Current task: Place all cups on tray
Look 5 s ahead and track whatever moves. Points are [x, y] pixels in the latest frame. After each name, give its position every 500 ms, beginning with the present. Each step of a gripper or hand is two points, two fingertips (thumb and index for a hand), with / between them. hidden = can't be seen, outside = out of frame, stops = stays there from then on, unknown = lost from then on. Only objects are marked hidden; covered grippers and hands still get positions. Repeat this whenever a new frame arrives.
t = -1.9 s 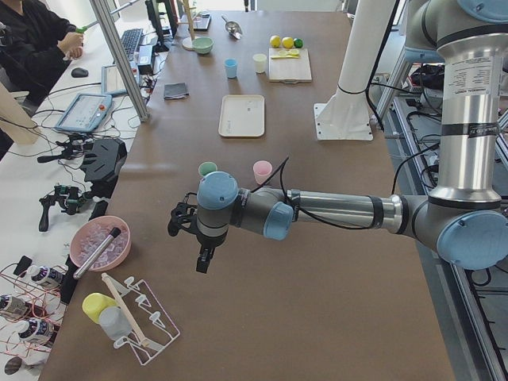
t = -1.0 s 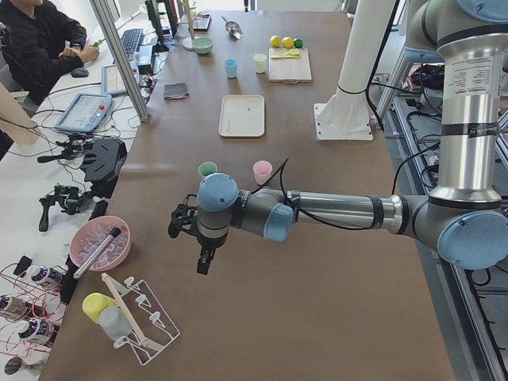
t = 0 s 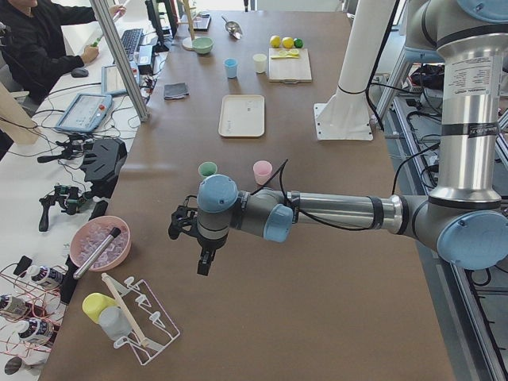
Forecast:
hand on the right: [120, 9]/[125, 11] [82, 29]/[83, 33] outside outside outside outside outside outside outside outside outside
robot's left gripper: [205, 270]/[214, 243] [205, 269]/[214, 242] [202, 255]/[212, 229] [199, 233]/[212, 210] [198, 216]/[210, 195] [205, 204]/[213, 182] [207, 203]/[215, 182] [208, 202]/[215, 181] [211, 198]/[218, 177] [219, 191]/[225, 171] [237, 177]/[241, 158]
robot's right gripper: [247, 12]/[247, 6] [246, 12]/[247, 5] [245, 10]/[244, 3] [244, 9]/[242, 3] [240, 23]/[238, 17] [241, 38]/[240, 32] [252, 52]/[252, 47] [259, 60]/[258, 54] [260, 60]/[260, 59] [258, 55]/[258, 55] [253, 52]/[253, 52]

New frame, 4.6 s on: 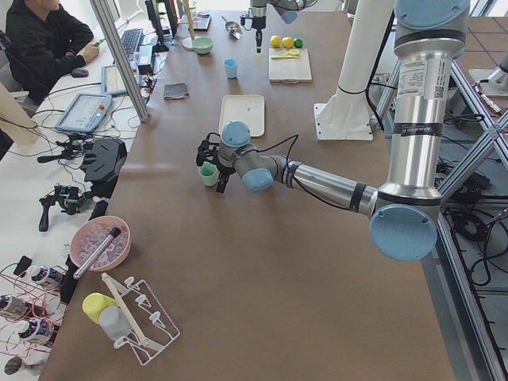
pink cup: hidden hidden [263, 172] [263, 172] [263, 172] [255, 160] [247, 148] [240, 135] [242, 121] [253, 112] [257, 114]
pale yellow cup: [259, 58] [255, 58] [250, 59] [250, 66] [250, 73] hidden hidden hidden hidden hidden [251, 98]
robot's left gripper: [221, 189]/[227, 168] [241, 177]/[245, 159] [252, 182]/[256, 164] [257, 182]/[260, 169] [259, 181]/[260, 174] [256, 175]/[257, 175] [245, 160]/[245, 160] [238, 142]/[238, 141] [238, 127]/[238, 127] [254, 116]/[254, 116] [258, 120]/[258, 119]
robot's right gripper: [258, 54]/[258, 54] [252, 52]/[252, 52] [249, 54]/[249, 53] [250, 62]/[250, 62] [249, 69]/[249, 68] [248, 77]/[248, 76] [252, 86]/[252, 86] [250, 94]/[250, 94] [246, 92]/[246, 86] [237, 75]/[239, 67] [228, 60]/[230, 53]

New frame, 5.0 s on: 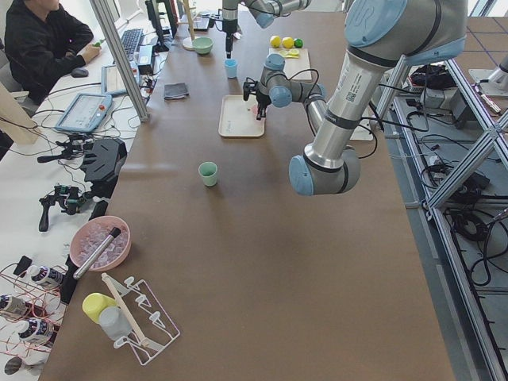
robot's left gripper: [258, 120]/[258, 120] [255, 123]/[255, 123] [254, 125]/[254, 120] [247, 121]/[249, 106] [233, 119]/[236, 104] [221, 118]/[224, 102] [199, 127]/[206, 112] [183, 159]/[193, 144] [187, 179]/[196, 163] [196, 186]/[205, 170] [200, 187]/[206, 176]
robot's right gripper: [228, 59]/[230, 52] [226, 49]/[227, 41] [226, 51]/[227, 43] [225, 59]/[226, 51] [229, 67]/[229, 58] [230, 68]/[230, 63] [230, 63]/[230, 63] [228, 56]/[228, 56] [227, 58]/[227, 58] [226, 60]/[226, 60] [222, 65]/[222, 65]

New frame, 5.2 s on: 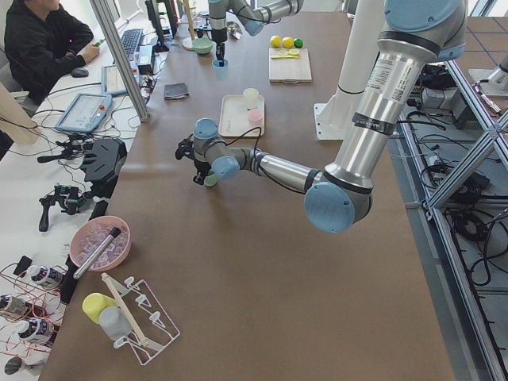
green cup: [210, 175] [206, 164] [202, 150] [211, 137] [220, 125] [229, 114] [231, 116] [234, 118] [234, 118] hidden hidden
blue cup: [221, 70] [223, 80] [228, 93] hidden hidden hidden hidden [229, 100] [229, 100] hidden hidden
robot's left gripper: [201, 184]/[205, 177] [202, 169]/[202, 169] [196, 154]/[196, 153] [195, 144]/[195, 143] [208, 128]/[208, 128] [227, 116]/[227, 116] [232, 118]/[232, 118] [233, 120]/[233, 120] [230, 117]/[232, 108] [219, 121]/[225, 106] [198, 140]/[206, 122]
robot's right gripper: [221, 68]/[221, 68] [222, 76]/[222, 76] [227, 90]/[227, 90] [229, 97]/[229, 95] [221, 84]/[223, 78] [223, 62]/[224, 56] [219, 47]/[220, 40] [218, 41]/[219, 34] [218, 33]/[219, 26] [221, 23]/[221, 15] [223, 11]/[225, 3]

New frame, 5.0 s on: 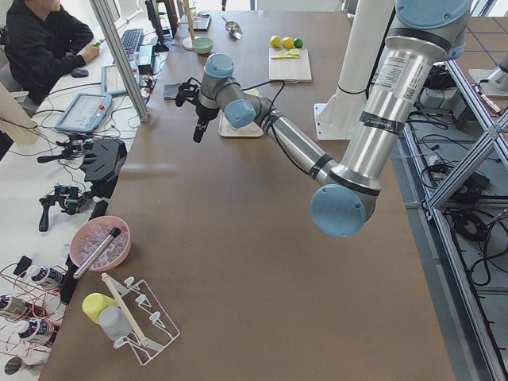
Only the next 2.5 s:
robot's left gripper: [197, 141]/[204, 124] [181, 179]/[189, 160] [188, 218]/[194, 194] [203, 260]/[209, 233] [212, 270]/[217, 242] [212, 270]/[216, 242]
robot's right gripper: [223, 11]/[225, 2] [232, 5]/outside [243, 5]/outside [250, 7]/[253, 1] [248, 8]/[251, 1] [245, 10]/[248, 3]

